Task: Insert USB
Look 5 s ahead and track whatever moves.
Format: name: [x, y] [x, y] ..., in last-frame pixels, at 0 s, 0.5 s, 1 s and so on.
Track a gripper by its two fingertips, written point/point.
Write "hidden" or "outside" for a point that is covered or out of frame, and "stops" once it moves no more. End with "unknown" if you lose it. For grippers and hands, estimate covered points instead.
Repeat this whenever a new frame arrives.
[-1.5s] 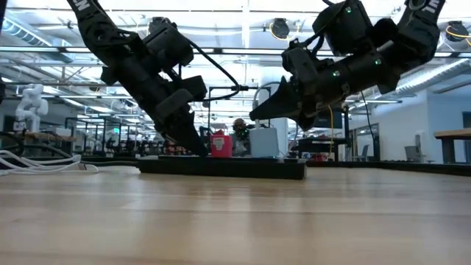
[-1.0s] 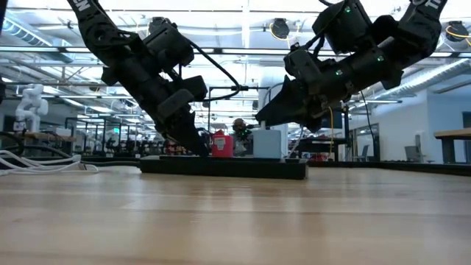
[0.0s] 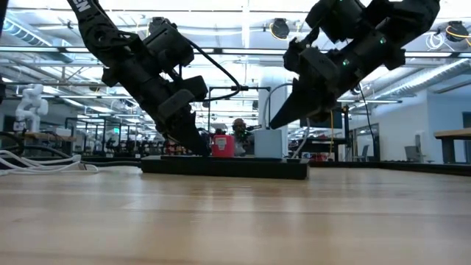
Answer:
black power strip: [224, 167] [237, 167] [249, 166] [243, 165] [239, 164] stops
red charger: [224, 146] [234, 146] [244, 146] [240, 147] [236, 147] stops
white charger with cable: [269, 144] [280, 144] [291, 145] [284, 146] [278, 146] stops
white USB cable: [44, 164] [44, 164] [44, 164] [44, 164] [44, 164] [44, 164] [44, 164] [61, 164] [127, 166] [139, 166] [141, 166]
robot's left gripper: [200, 171]/[200, 171] [201, 170]/[201, 170] [225, 169]/[225, 169] [236, 154]/[236, 154] [217, 110]/[217, 110] [118, 131]/[118, 131] [72, 147]/[67, 151] [74, 168]/[71, 171] [157, 162]/[157, 162] [156, 147]/[156, 147] [138, 165]/[136, 168]
robot's right gripper: [271, 128]/[271, 128] [274, 148]/[274, 148] [299, 113]/[299, 116] [302, 98]/[302, 103] [308, 91]/[307, 96] [307, 90]/[305, 95] [306, 91]/[304, 96] [307, 91]/[305, 96] [310, 86]/[307, 92] [282, 93]/[281, 101] [277, 90]/[276, 100]

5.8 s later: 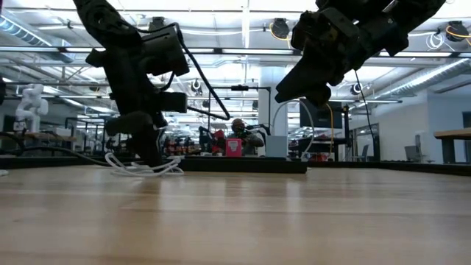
white USB cable: [144, 166] [144, 166] [145, 166] [166, 149] [188, 124] [187, 110] [170, 106] [155, 107] [153, 107] stops
robot's left gripper: [158, 175]/[157, 175] [135, 149]/[133, 150] [143, 175]/[135, 178] [182, 102]/[181, 102] [194, 17]/[194, 17] outside outside outside stops
robot's right gripper: [277, 91]/[276, 100] [278, 91]/[277, 100] [278, 91]/[277, 100] [274, 85]/[273, 95] [265, 69]/[264, 80] [246, 94]/[248, 102] [207, 133]/[213, 135] [177, 160]/[185, 161] [178, 162]/[181, 162] [178, 162]/[180, 162] [171, 165]/[177, 164]

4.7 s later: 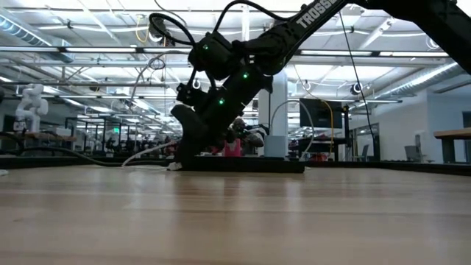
white USB cable: [152, 107] [150, 107] [148, 107] [146, 108] [165, 112] [210, 127] [229, 144] [222, 153] [223, 154] [220, 153] [213, 153]
robot's left gripper: outside outside outside outside outside [159, 17]/[159, 17] [163, 75]/[163, 75] [137, 132]/[137, 133] [153, 111]/[155, 114] [157, 100]/[158, 101] [162, 106]/[164, 106]
robot's right gripper: [175, 159]/[180, 159] [172, 168]/[177, 168] [169, 164]/[173, 164] [161, 166]/[168, 167] [192, 170]/[192, 170] [272, 160]/[272, 160] [316, 166]/[316, 166] [319, 168]/[319, 168] [310, 143]/[310, 146] [289, 142]/[286, 140] [249, 157]/[250, 155]

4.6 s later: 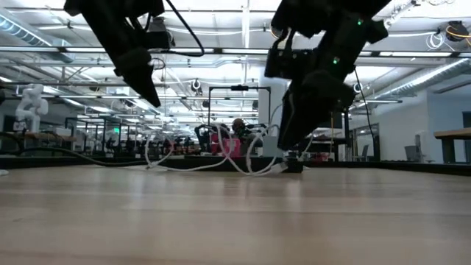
white USB cable: [219, 153] [212, 153] [204, 153] [195, 153] [192, 153] [196, 138] [210, 114] [214, 106] [217, 106] [218, 108] [212, 111]
robot's left gripper: [155, 105]/[156, 106] [166, 104]/[167, 104] [173, 100]/[174, 98] [174, 99]/[176, 96] [176, 97]/[178, 95] [202, 64]/[201, 59] [203, 29]/[199, 22] [211, 39]/[207, 33] [232, 37]/[226, 27] [230, 37]/[230, 36] [213, 11]/[213, 11]
robot's right gripper: [283, 149]/[281, 147] [241, 151]/[243, 150] [229, 149]/[229, 149] [215, 171]/[216, 170] [202, 162]/[204, 159] [213, 106]/[213, 106] [229, 39]/[229, 39] [222, 8]/[222, 8] [222, 9]/[222, 9] [224, 15]/[224, 15] [238, 67]/[239, 70]

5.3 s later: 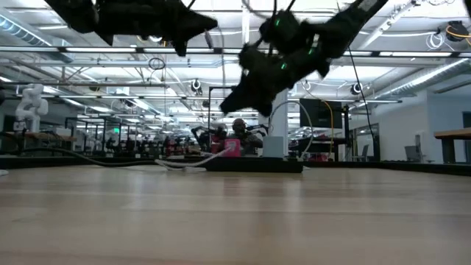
white USB cable: [204, 116] [180, 131] [180, 132] [180, 132] [180, 132] [182, 131] [184, 130] [199, 127] [204, 126] stops
robot's left gripper: [216, 22]/[216, 22] [197, 54]/[197, 54] [196, 58]/[196, 58] [197, 63]/[197, 63] [197, 62]/[197, 62] [197, 57]/[197, 56] [195, 57]/[195, 56] [206, 61]/[207, 60] [218, 73]/[219, 73] stops
robot's right gripper: [220, 105]/[222, 109] [203, 116]/[205, 121] [201, 63]/[206, 68] [185, 67]/[190, 69] [188, 73]/[189, 73] [198, 72]/[198, 72] [215, 92]/[215, 92] [233, 120]/[233, 120] [234, 136]/[234, 136] [233, 141]/[233, 141] [235, 142]/[235, 142]

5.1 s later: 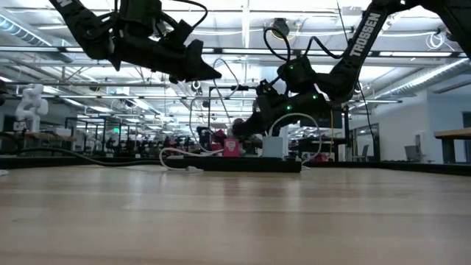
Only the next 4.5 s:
robot's left gripper: [219, 74]/[220, 74] [220, 71]/[221, 71] [220, 73]/[220, 72] [220, 73]/[220, 73] [220, 74]/[220, 74] [222, 71]/[223, 70] [225, 65]/[225, 65] [224, 71]/[225, 71] stops
robot's right gripper: [236, 140]/[236, 140] [242, 136]/[242, 137] [240, 114]/[243, 112] [238, 112]/[241, 108] [235, 118]/[235, 117] [227, 121]/[227, 121] [227, 116]/[227, 116] [227, 124]/[227, 124] stops

